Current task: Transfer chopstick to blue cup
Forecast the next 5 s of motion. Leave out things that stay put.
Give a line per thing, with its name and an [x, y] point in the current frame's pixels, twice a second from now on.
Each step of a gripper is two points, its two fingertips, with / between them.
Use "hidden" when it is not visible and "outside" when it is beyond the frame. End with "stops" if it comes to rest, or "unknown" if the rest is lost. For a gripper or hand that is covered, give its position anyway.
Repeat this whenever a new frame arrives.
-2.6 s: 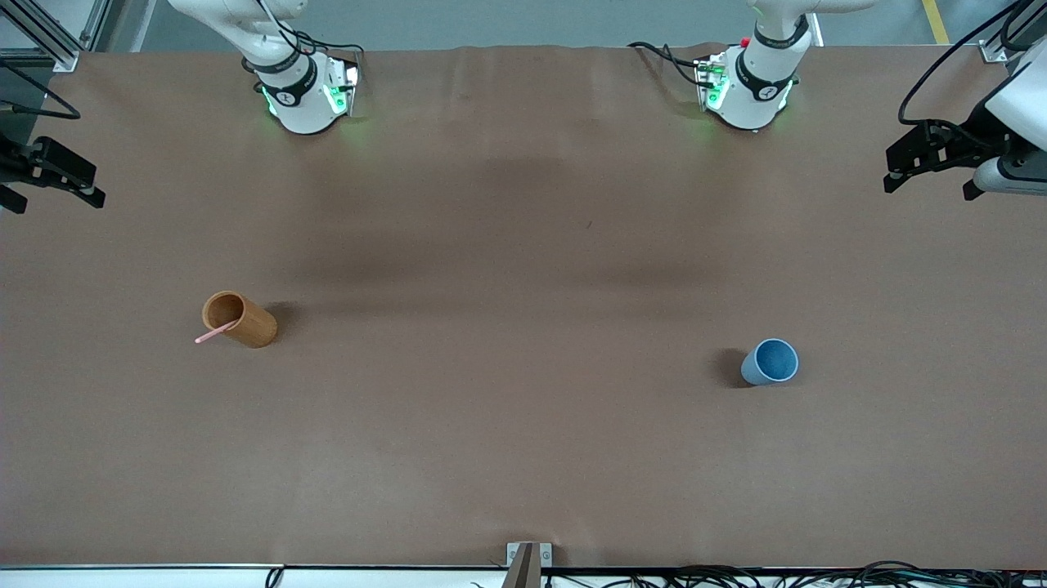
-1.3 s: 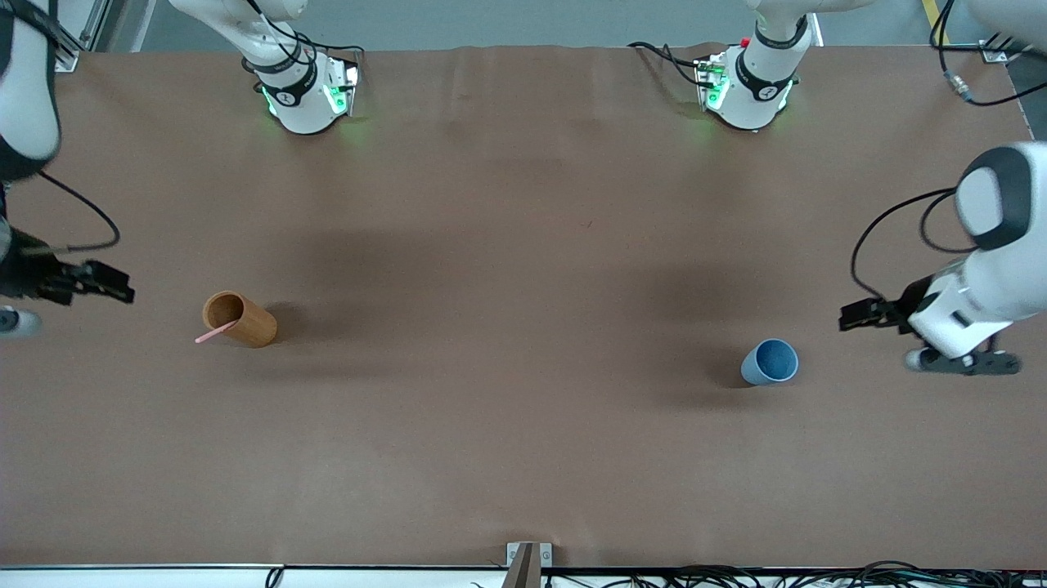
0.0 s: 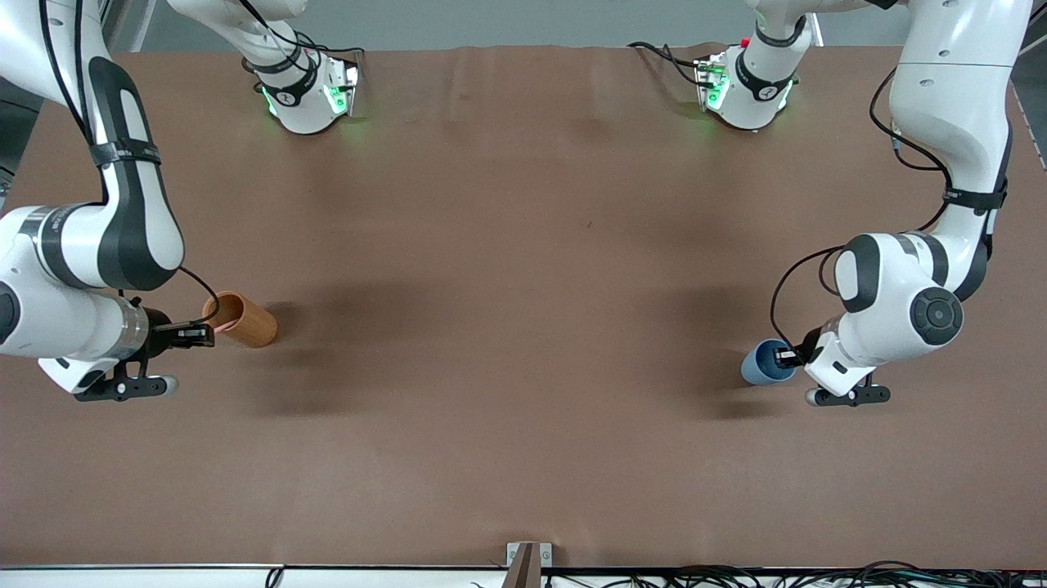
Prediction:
pink chopstick: [226, 327] [226, 327] [221, 328] [176, 306] [127, 260] [123, 247] [170, 255] [330, 277] [472, 291] [534, 295] [537, 302]
blue cup: [769, 363] [722, 350] [597, 313] [558, 311] [545, 314] stops
robot's left gripper: [778, 364]/[789, 363] [746, 353]/[748, 352] [613, 309]/[615, 308] [559, 298]/[561, 297] [557, 307]/[560, 305] [555, 325]/[582, 313] [666, 327]/[723, 313] [806, 270]/[876, 271] [871, 205]/[946, 213] stops
robot's right gripper: [185, 342]/[210, 340] [189, 341]/[203, 340] [186, 343]/[191, 343] [135, 326]/[140, 326] [67, 245]/[74, 244] [64, 227]/[71, 227] [113, 235]/[120, 235] [293, 261]/[299, 261] [443, 277]/[449, 278] [520, 275]/[525, 276] [527, 284]/[532, 285]

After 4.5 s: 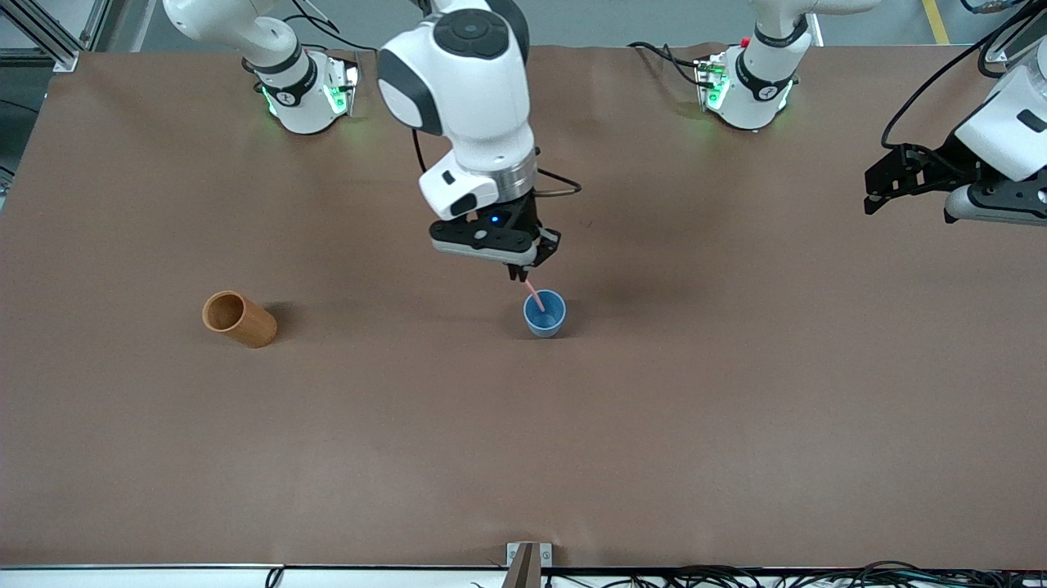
pink chopstick: [533, 294] [536, 302] [541, 305] [535, 322] stops
robot's right gripper: [516, 277]/[522, 278] [526, 283]/[531, 284] [535, 292]/[545, 293] [486, 298]/[531, 306] [319, 268]/[383, 285] [165, 239]/[228, 257] [58, 208]/[121, 222] outside/[67, 160] outside/[77, 175] outside/[77, 175] outside/[72, 192]

